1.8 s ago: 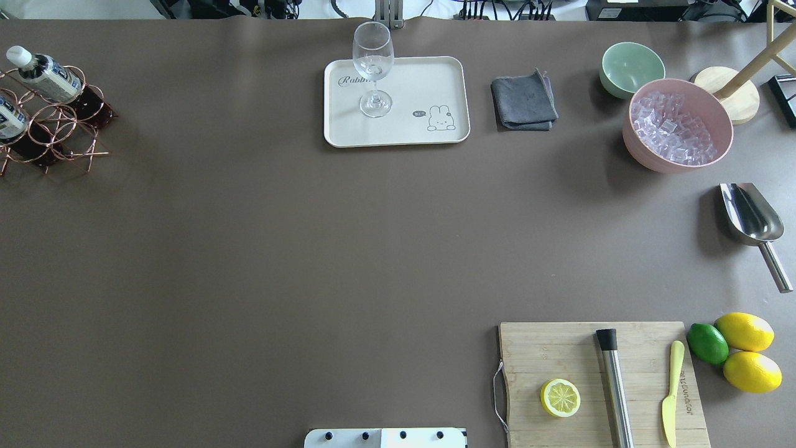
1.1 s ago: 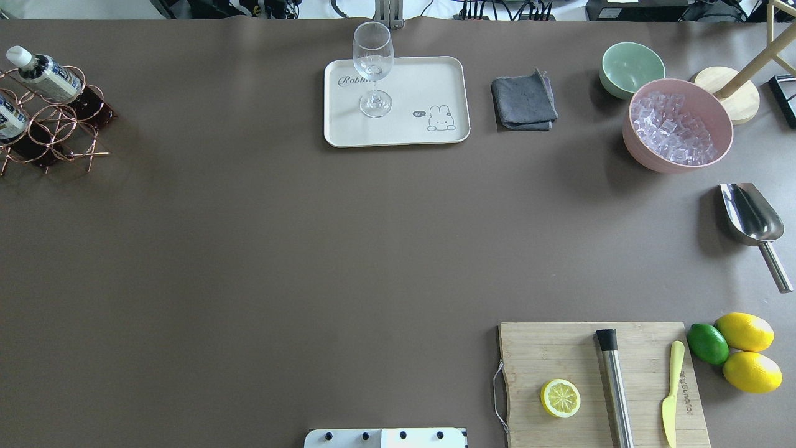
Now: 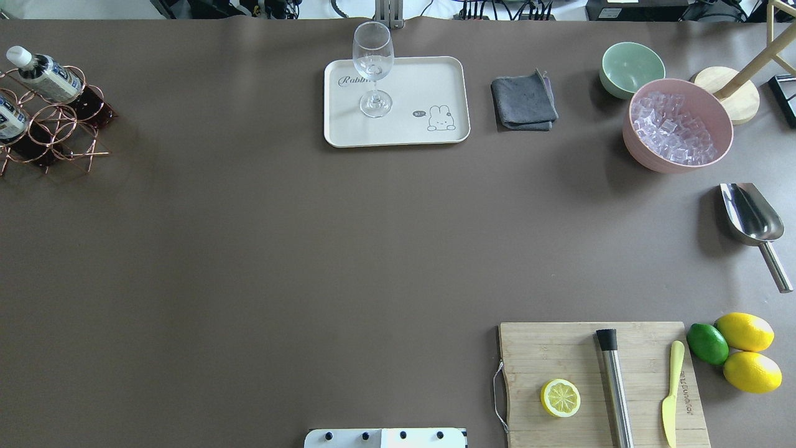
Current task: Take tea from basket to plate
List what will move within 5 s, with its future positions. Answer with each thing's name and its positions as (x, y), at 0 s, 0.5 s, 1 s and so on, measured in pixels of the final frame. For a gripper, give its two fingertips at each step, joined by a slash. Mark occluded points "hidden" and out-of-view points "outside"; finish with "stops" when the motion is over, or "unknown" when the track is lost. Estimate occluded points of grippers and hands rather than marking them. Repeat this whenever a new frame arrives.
copper wire bottle basket: (27, 112) (27, 112) (24, 114) (33, 120) (74, 121) (173, 135) (271, 163) (350, 207) (376, 235) stops
white-capped tea bottle: (65, 88) (65, 88) (60, 91) (81, 91) (138, 90) (239, 104) (332, 131) (406, 170) (432, 204) (428, 202) (430, 209)
white-capped tea bottle: (12, 127) (12, 127) (9, 130) (21, 135) (68, 131) (170, 146) (268, 175) (348, 218) (376, 252) (373, 249) (375, 256)
white-capped tea bottle: hidden hidden hidden hidden (37, 77) (129, 95) (222, 126) (295, 172) (321, 202) (320, 198) (322, 206)
robot's left gripper: outside outside outside outside outside (111, 22)/(110, 38) (229, 65)/(228, 80) (324, 115)/(324, 131) (365, 159)/(366, 176) (366, 166)/(367, 182) (363, 167)/(364, 182)
robot's right gripper: outside outside outside outside outside outside outside (725, 133)/(763, 109) (671, 141)/(698, 109) (568, 171)/(591, 134) (492, 154)/(519, 117)

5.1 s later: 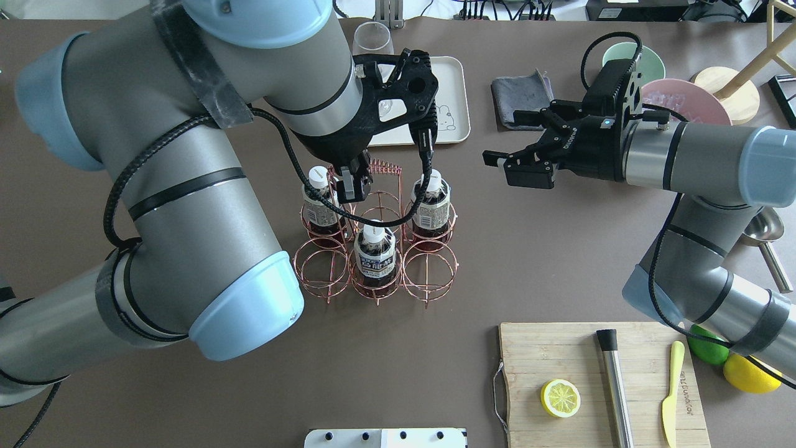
copper wire bottle basket: (376, 236) (376, 235) (376, 235) (377, 234) (378, 232) (381, 229) (383, 227) (375, 233) (380, 227) (383, 217) (326, 169)
white-capped tea bottle: (430, 210) (430, 209) (430, 209) (430, 208) (430, 204) (429, 193) (430, 169) (435, 124) (458, 94) (480, 66) (465, 31)
white-capped tea bottle: (376, 258) (376, 256) (376, 256) (377, 255) (379, 256) (383, 254) (388, 245) (374, 253) (380, 246) (383, 234) (326, 187)
white-capped tea bottle: (322, 208) (322, 207) (322, 206) (322, 206) (322, 206) (322, 207) (322, 210) (320, 206) (326, 200) (328, 192) (265, 149)
robot's left gripper: (361, 166)/(362, 181) (359, 164)/(360, 180) (360, 163)/(361, 179) (360, 163)/(361, 179) (361, 163)/(362, 179) (360, 163)/(361, 179) (360, 163)/(361, 179) (360, 164)/(361, 179) (359, 163)/(360, 179) (350, 153)/(351, 169) (279, 72)/(282, 89)
robot's right gripper: (483, 155)/(511, 118) (438, 171)/(470, 134) (420, 185)/(453, 148) (410, 197)/(443, 160) (406, 190)/(428, 163) (414, 171)/(427, 157) (420, 138)/(433, 123) (418, 80)/(434, 66) (453, 37)/(469, 23) (473, 19)/(488, 7) outside

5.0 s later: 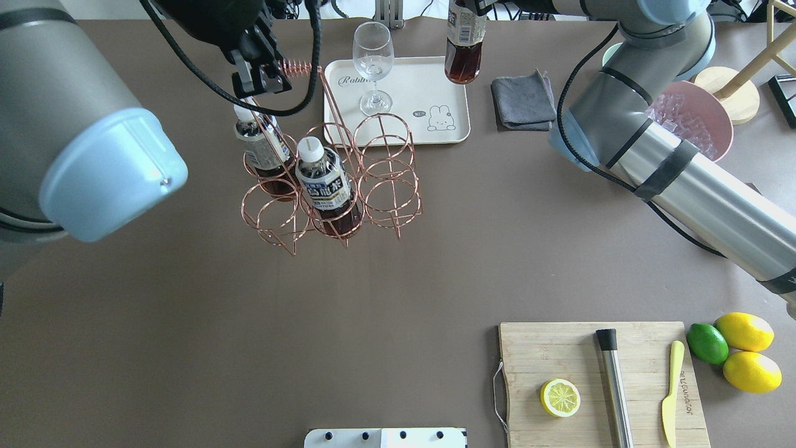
copper wire bottle basket: (328, 171) (223, 112) (102, 96) (62, 94) (33, 94) (20, 99) (23, 85) (25, 89) (25, 94) (27, 96) (31, 100)
white-capped tea bottle: (465, 31) (434, 50) (436, 61) (435, 73) (434, 83) stops
white-capped tea bottle: (328, 188) (219, 130) (91, 104) (49, 104) (17, 106) (8, 114) (15, 95) (14, 100) (14, 106) (14, 108) (17, 114)
white-capped tea bottle: (267, 151) (162, 84) (46, 52) hidden hidden hidden hidden hidden hidden hidden hidden
robot's left gripper: (282, 75)/(284, 92) outside/(137, 16) outside outside outside outside outside outside stops
robot's right gripper: outside (427, 7)/outside (430, 23)/(444, 13) (430, 42)/(443, 33) (425, 51)/(441, 40) (417, 56)/(453, 32) (419, 41)/(458, 15) (469, 50)/(512, 24) (567, 100)/(616, 86) (659, 126)/(715, 121) (795, 146)/outside

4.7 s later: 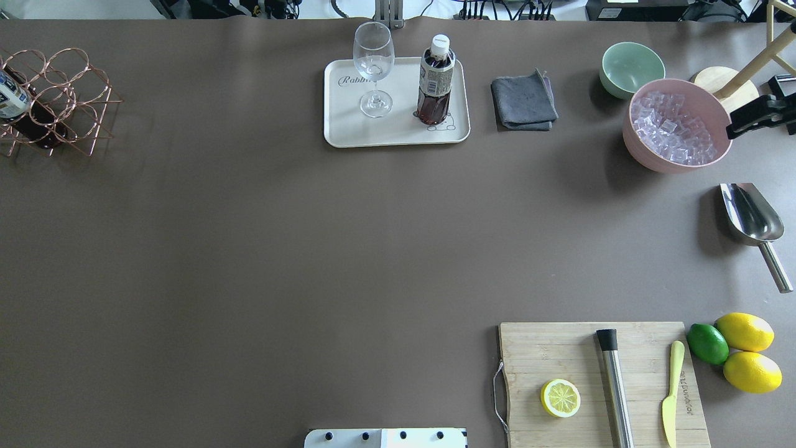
robot's right gripper: (728, 134)/(784, 130) outside outside outside outside stops

